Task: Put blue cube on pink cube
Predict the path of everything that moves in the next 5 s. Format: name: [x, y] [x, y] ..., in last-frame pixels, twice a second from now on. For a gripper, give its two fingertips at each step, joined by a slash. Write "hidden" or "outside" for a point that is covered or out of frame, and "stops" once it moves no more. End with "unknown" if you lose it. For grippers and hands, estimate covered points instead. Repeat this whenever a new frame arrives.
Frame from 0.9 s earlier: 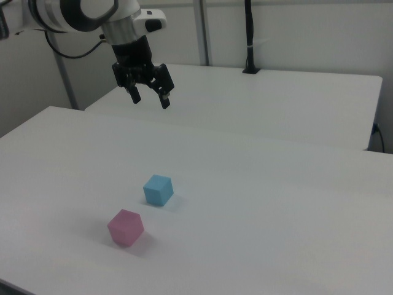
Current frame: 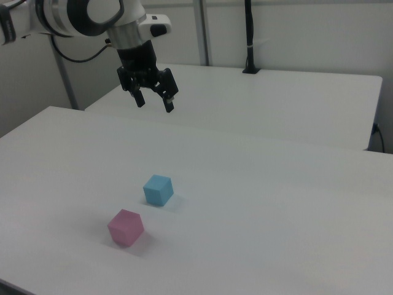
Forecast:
blue cube: [158, 190] [158, 190] [158, 190] [158, 190] [158, 190] [158, 190] [158, 190] [158, 190] [146, 182] [130, 172] [122, 179]
black robot gripper: [141, 106]/[170, 111] [141, 106]/[170, 111] [139, 105]/[168, 110] [132, 102]/[160, 107] [128, 118]/[156, 123] [131, 144]/[157, 149] [139, 170]/[163, 177] [145, 182]/[167, 191] [134, 175]/[154, 186] [118, 164]/[135, 175] [111, 171]/[127, 182]

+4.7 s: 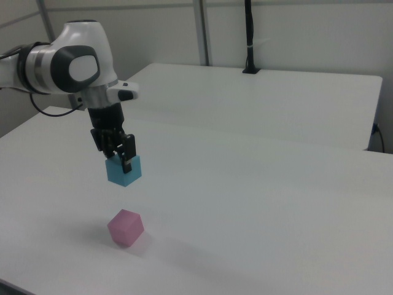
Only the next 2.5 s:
blue cube: [123, 168] [121, 186] [119, 203] [118, 211] stops
black robot gripper: [112, 160]/[128, 171] [110, 178]/[126, 189] [108, 195]/[124, 207] [111, 183]/[130, 193] [118, 146]/[142, 152] [124, 109]/[154, 112]

